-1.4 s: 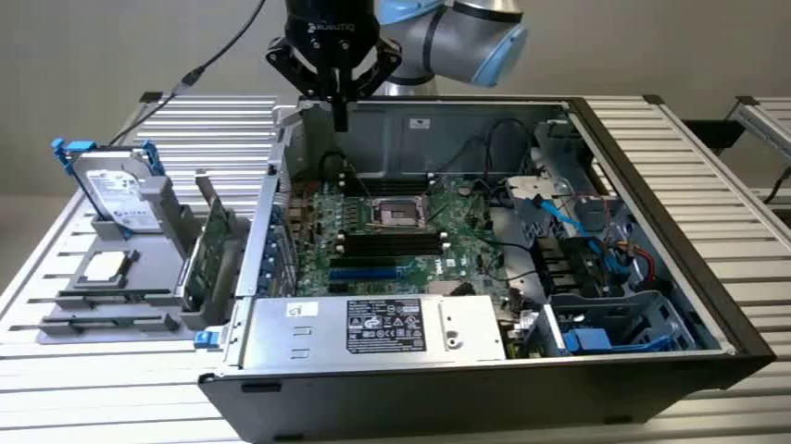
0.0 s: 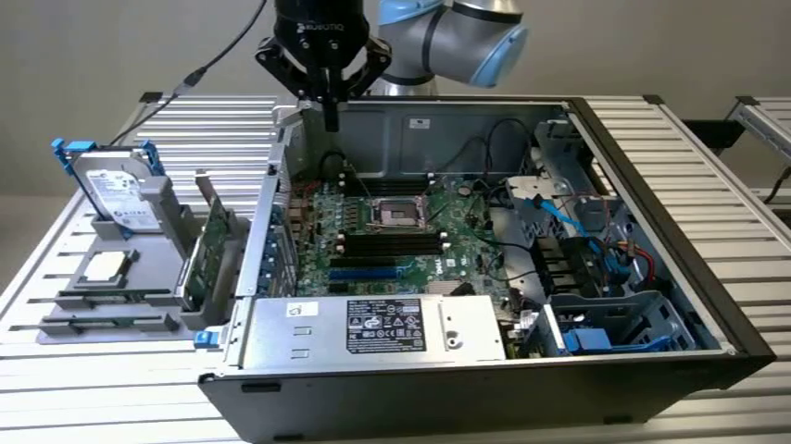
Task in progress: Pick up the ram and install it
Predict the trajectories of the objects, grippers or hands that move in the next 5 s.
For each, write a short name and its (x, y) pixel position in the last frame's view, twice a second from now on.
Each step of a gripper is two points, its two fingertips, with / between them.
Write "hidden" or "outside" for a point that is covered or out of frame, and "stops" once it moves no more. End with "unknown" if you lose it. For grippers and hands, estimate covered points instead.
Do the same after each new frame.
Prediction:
gripper: (333, 127)/(333, 127) (312, 127)/(311, 127) (290, 129)/(289, 129) (269, 132)/(269, 132) (248, 136)/(248, 136) (228, 140)/(227, 140) (210, 145)/(209, 145) (192, 150)/(191, 150) (174, 157)/(173, 157) (159, 166)/(158, 166) (142, 177)/(142, 177)

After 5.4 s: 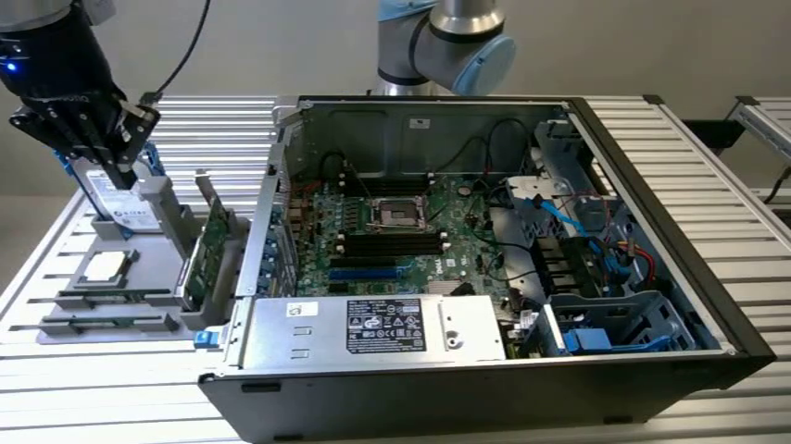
gripper: (128, 184)/(128, 184) (111, 194)/(111, 194) (95, 203)/(94, 203) (83, 217)/(82, 217) (74, 231)/(74, 231) (74, 232)/(74, 232) (74, 232)/(74, 232) (74, 232)/(74, 232) (73, 233)/(72, 233) (67, 239)/(66, 239) (65, 241)/(64, 241)

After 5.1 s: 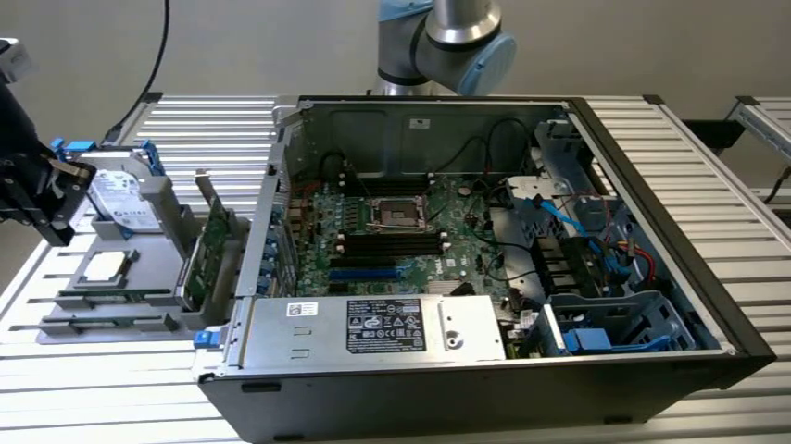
gripper: (65, 241)/(64, 241) (64, 242)/(63, 242) (64, 244)/(63, 244) (64, 245)/(63, 246) (64, 247)/(64, 247) (65, 249)/(64, 249) (65, 251)/(64, 251) (66, 253)/(65, 253) (66, 255)/(66, 255) stops

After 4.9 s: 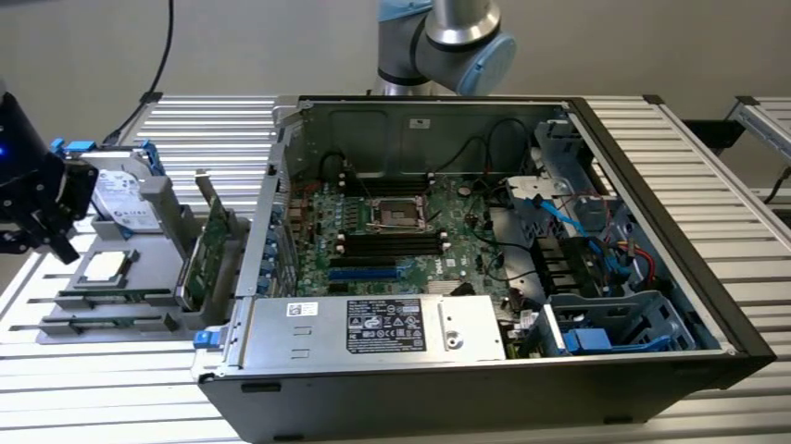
gripper: (68, 259)/(68, 259) (70, 262)/(70, 262) (72, 264)/(71, 265) (72, 266)/(72, 266) (72, 266)/(71, 267) (72, 267)/(71, 268) (72, 268)/(71, 268) (76, 262)/(67, 275) (81, 263)/(67, 283) (82, 269)/(69, 288) (86, 274)/(73, 294)

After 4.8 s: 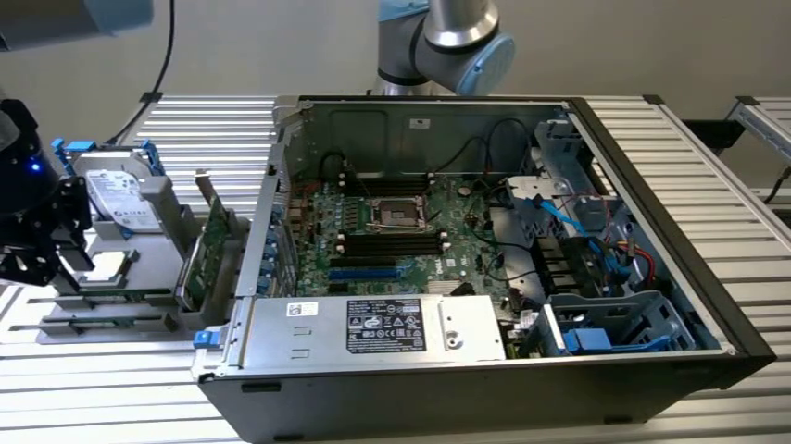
gripper: (84, 272)/(71, 292) (88, 277)/(76, 297) (92, 282)/(80, 302) (95, 288)/(84, 307) (99, 293)/(88, 312) (102, 298)/(92, 317) (105, 302)/(95, 322) (109, 306)/(99, 326) (113, 310)/(103, 330) stops

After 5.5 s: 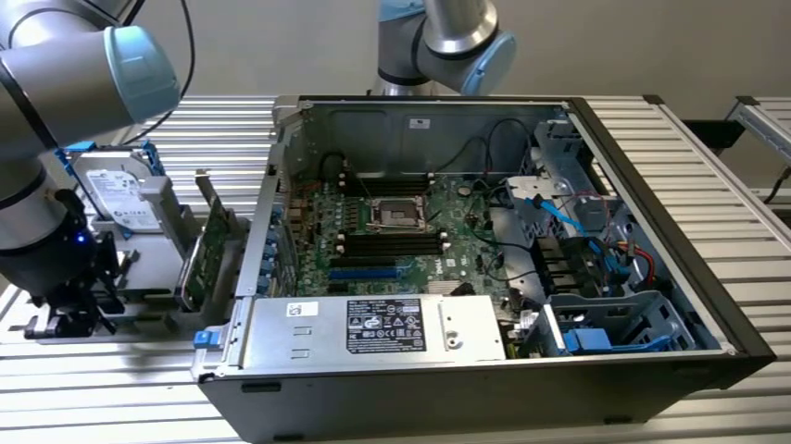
gripper: (116, 315)/(107, 335) (119, 313)/(111, 333) (119, 314)/(111, 334) (119, 315)/(111, 334) (118, 319)/(113, 332) (116, 323)/(115, 326) (116, 323)/(115, 326) (116, 323)/(115, 326) (116, 323)/(115, 326) (113, 320)/(112, 323) (109, 316)/(108, 318)

